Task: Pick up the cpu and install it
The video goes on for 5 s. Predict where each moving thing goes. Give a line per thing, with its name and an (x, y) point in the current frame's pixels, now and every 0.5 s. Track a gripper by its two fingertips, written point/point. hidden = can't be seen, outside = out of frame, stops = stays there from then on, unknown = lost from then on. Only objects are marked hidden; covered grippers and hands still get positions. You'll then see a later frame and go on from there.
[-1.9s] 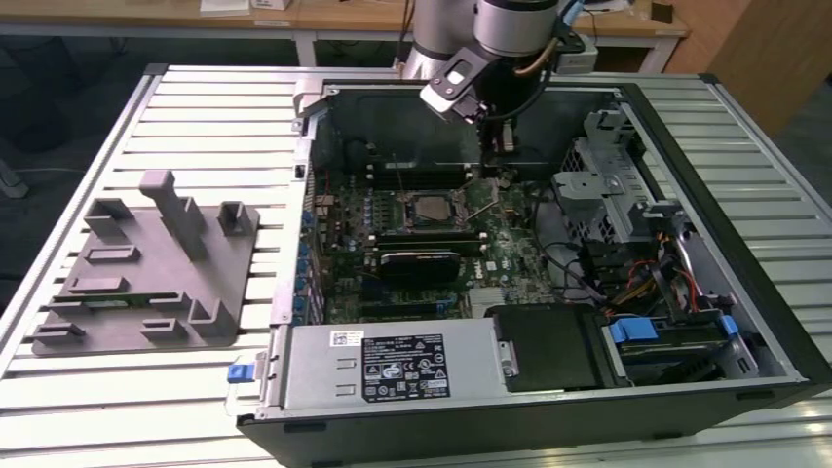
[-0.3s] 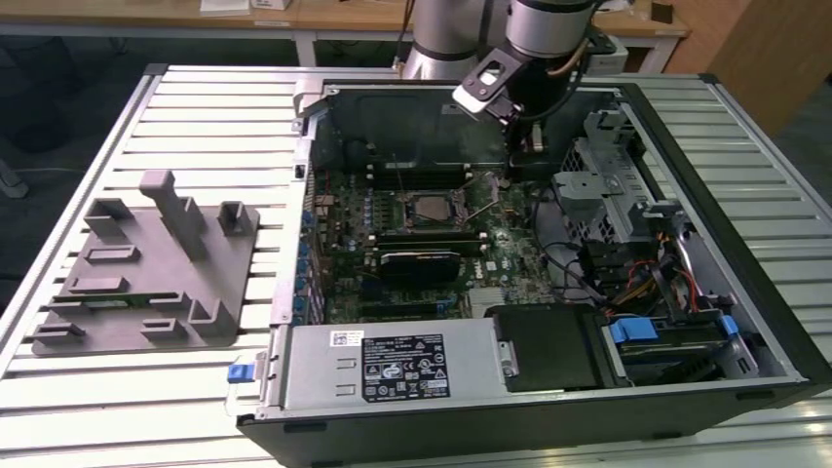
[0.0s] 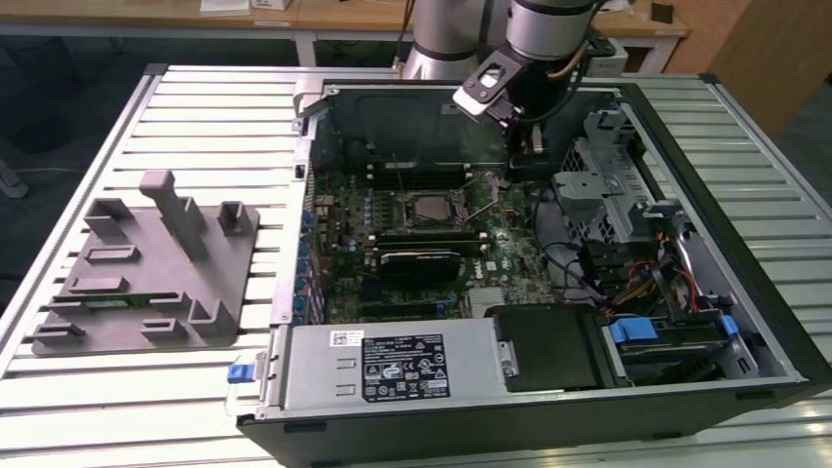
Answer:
metal CPU socket retention bracket: (478, 196) (478, 196) (478, 196) (478, 196) (478, 196) (478, 196) (477, 195) (473, 194) (467, 192) (460, 192) (453, 196)
gripper: (510, 180)/(510, 180) (509, 184)/(509, 183) (508, 188)/(508, 188) (507, 191)/(507, 191) (507, 191)/(507, 191) (506, 191)/(506, 191) (503, 191)/(503, 191) (497, 191)/(497, 191) (488, 191)/(488, 191) (475, 191)/(475, 191) (463, 191)/(462, 191)

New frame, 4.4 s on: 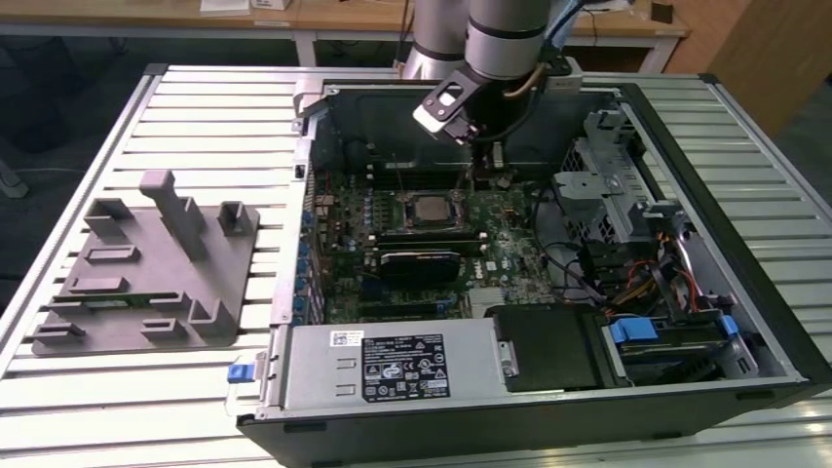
metal CPU socket retention bracket: (462, 191) (454, 195) (447, 199) (440, 203) (433, 207) stops
gripper: (478, 191)/(478, 191) (465, 191)/(465, 191) (460, 191)/(460, 191) (459, 192)/(459, 191) (454, 192)/(454, 192) (454, 192)/(454, 192) (453, 196)/(453, 196) (450, 199)/(450, 198) (441, 200)/(441, 200) (435, 201)/(435, 201) (435, 201)/(435, 201)

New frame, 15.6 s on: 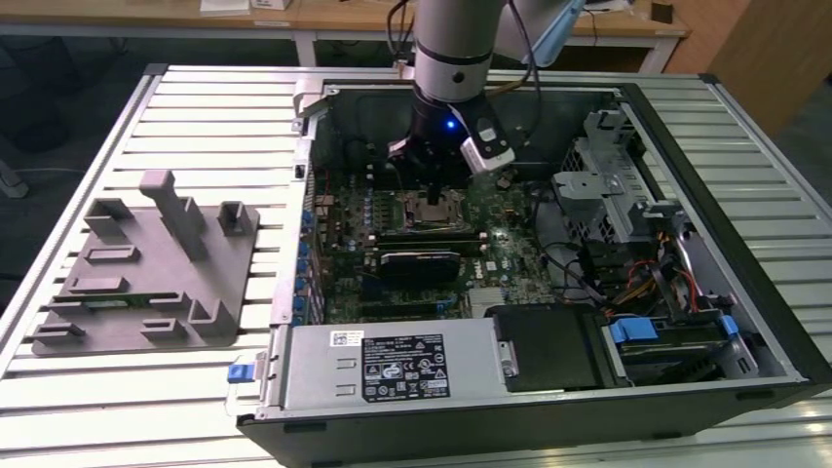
gripper: (433, 204)/(432, 204) (426, 205)/(426, 205) (423, 207)/(422, 207) (419, 209)/(419, 209) (415, 210)/(414, 210) (411, 211)/(411, 211) (411, 212)/(410, 212) (411, 212)/(410, 212) (413, 212)/(412, 212) stops

